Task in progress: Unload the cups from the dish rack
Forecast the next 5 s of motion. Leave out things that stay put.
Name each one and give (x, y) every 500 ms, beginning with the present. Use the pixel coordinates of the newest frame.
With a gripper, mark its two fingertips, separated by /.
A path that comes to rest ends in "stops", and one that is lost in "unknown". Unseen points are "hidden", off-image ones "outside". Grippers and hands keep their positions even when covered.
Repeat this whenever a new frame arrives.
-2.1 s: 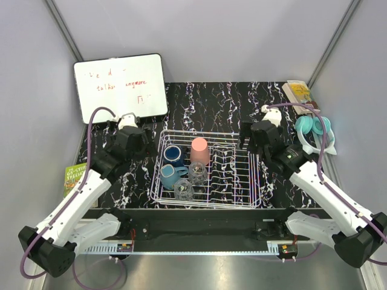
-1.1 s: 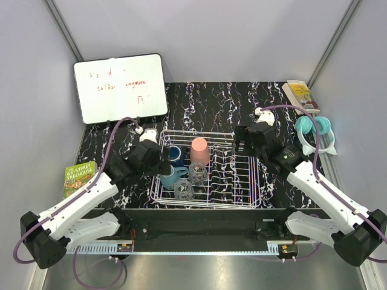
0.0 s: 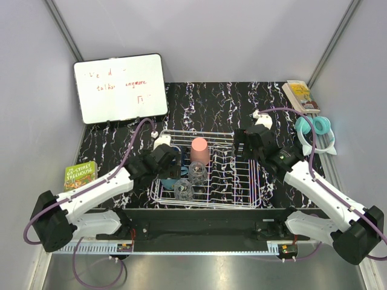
light blue mug: (172, 176) (173, 176) (173, 176) (173, 176) (173, 176) (173, 176) (173, 176) (176, 172) (185, 155) (196, 135) (208, 124)
robot's left gripper: (157, 169)/(178, 171) (158, 169)/(179, 170) (145, 156)/(168, 155) (154, 163)/(177, 164) (160, 171)/(182, 173) (162, 173)/(183, 174) (166, 173)/(181, 173) (163, 168)/(179, 169) (170, 148)/(186, 150) (181, 127)/(192, 125) (199, 124)/(206, 123)
robot's right gripper: (233, 147)/(254, 149) (233, 148)/(255, 150) (233, 149)/(255, 150) (234, 150)/(255, 151) (234, 151)/(255, 152) (234, 152)/(255, 153) (234, 153)/(255, 154) (235, 152)/(256, 154) (235, 149)/(256, 151) (222, 140)/(235, 140) (209, 135)/(219, 134)

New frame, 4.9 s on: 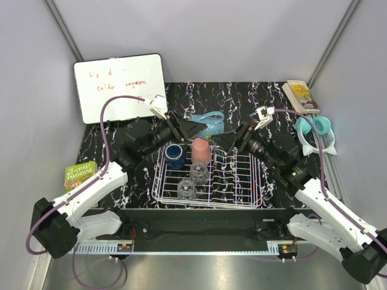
light blue mug: (208, 124) (209, 124) (213, 125) (230, 133) (245, 98) (246, 104) (247, 113) stops
robot's left gripper: (197, 125)/(205, 124) (200, 126)/(206, 125) (200, 126)/(206, 123) (177, 121)/(190, 118) (152, 136)/(170, 127) (148, 144)/(167, 135) (152, 149)/(171, 141) (152, 151)/(171, 142) (152, 151)/(171, 142) (147, 146)/(167, 140) (156, 147)/(177, 144)
robot's right gripper: (212, 136)/(222, 135) (205, 134)/(211, 133) (206, 132)/(207, 132) (224, 140)/(226, 140) (239, 88)/(241, 89) (236, 101)/(238, 102) (240, 108)/(241, 109) (239, 113)/(240, 114) (237, 107)/(244, 111) (230, 88)/(248, 96) (225, 126)/(245, 131)

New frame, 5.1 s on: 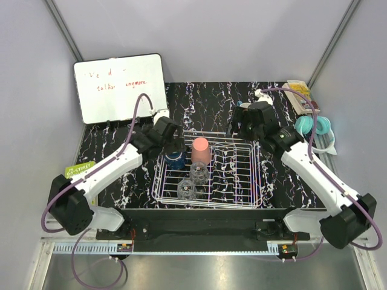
dark blue mug: (175, 156) (176, 157) (178, 157) (176, 157) (174, 149) (184, 141) (199, 129) (204, 130) (204, 135) (206, 135) (215, 145)
robot's left gripper: (160, 148)/(181, 145) (165, 151)/(185, 149) (168, 153)/(188, 151) (167, 154)/(185, 152) (161, 138)/(181, 136) (172, 134)/(187, 133) (191, 123)/(200, 121) (200, 123)/(204, 122) (201, 129)/(204, 127) (204, 129)/(205, 125) (198, 126)/(204, 124)
robot's right gripper: (227, 128)/(247, 132) (230, 135)/(250, 139) (230, 137)/(249, 142) (230, 138)/(249, 142) (228, 138)/(246, 141) (221, 137)/(233, 139) (213, 143)/(219, 142) (209, 141)/(214, 139) (201, 137)/(204, 136) (196, 139)/(196, 138) (207, 147)/(208, 146)

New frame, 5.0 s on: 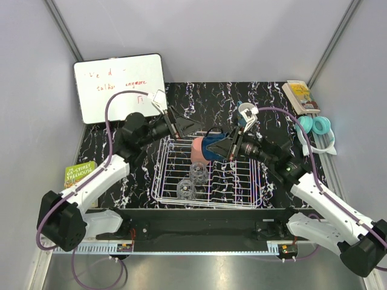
dark blue mug: (215, 146) (221, 121) (217, 102) (226, 108) (224, 116) (224, 120) stops
robot's left gripper: (198, 126)/(204, 124) (173, 126)/(186, 123) (153, 140)/(170, 134) (150, 147)/(168, 141) (150, 148)/(168, 142) (151, 150)/(169, 144) (150, 151)/(168, 144) (155, 151)/(174, 147) (178, 138)/(199, 139) (186, 139)/(207, 142) (188, 138)/(209, 142)
robot's right gripper: (207, 147)/(208, 146) (213, 110)/(215, 110) (210, 99)/(212, 99) (218, 104)/(220, 104) (216, 114)/(218, 114) (216, 119)/(218, 119) (209, 113)/(223, 114) (209, 100)/(226, 102) (219, 131)/(236, 132) (223, 133)/(240, 134) (223, 135)/(240, 136)

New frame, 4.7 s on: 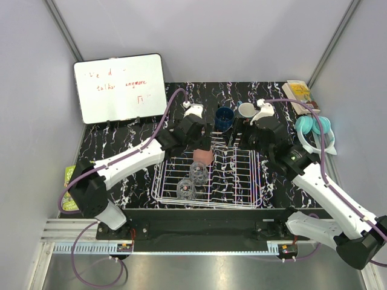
pink cup: (203, 152) (203, 152) (203, 153) (200, 137) (199, 122) (203, 120) (207, 122) (208, 126) (211, 127) (222, 112) (245, 96)
robot's left gripper: (187, 138)/(208, 141) (190, 139)/(211, 142) (197, 143)/(210, 146) (192, 136)/(207, 139) (178, 111)/(190, 109) (195, 115)/(198, 112) (198, 119)/(199, 117) (200, 122)/(201, 119) (201, 124)/(204, 121) (170, 114)/(182, 110) (157, 135)/(172, 129)
robot's right gripper: (223, 134)/(240, 135) (223, 135)/(240, 136) (222, 136)/(240, 137) (223, 136)/(240, 137) (221, 142)/(234, 142) (218, 138)/(229, 136) (209, 136)/(219, 134) (202, 133)/(205, 133) (206, 134)/(206, 134) (214, 115)/(216, 115) (247, 100)/(249, 101)

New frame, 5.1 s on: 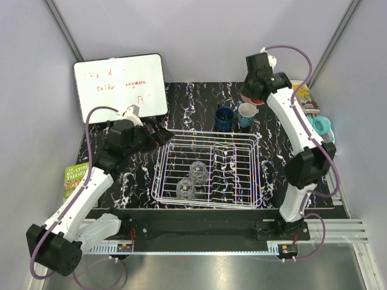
pink cup: (253, 93) (255, 94) (253, 101) (250, 106) (249, 107) (249, 106) hidden (249, 106) stops
robot's left gripper: (158, 140)/(173, 134) (160, 147)/(175, 141) (162, 150)/(176, 143) (162, 152)/(177, 144) (163, 152)/(178, 145) (163, 152)/(178, 145) (162, 153)/(179, 147) (179, 157)/(199, 159) (187, 161)/(207, 164) (190, 167)/(209, 171) (192, 166)/(207, 169)
robot's right gripper: (244, 93)/(246, 94) (246, 93)/(248, 93) (245, 103)/(247, 104) (242, 102)/(244, 103) (240, 106)/(242, 106) (238, 102)/(244, 104) (224, 97)/(239, 101) (226, 132)/(242, 136) (227, 138)/(242, 142) (226, 140)/(241, 144) (226, 142)/(241, 146)

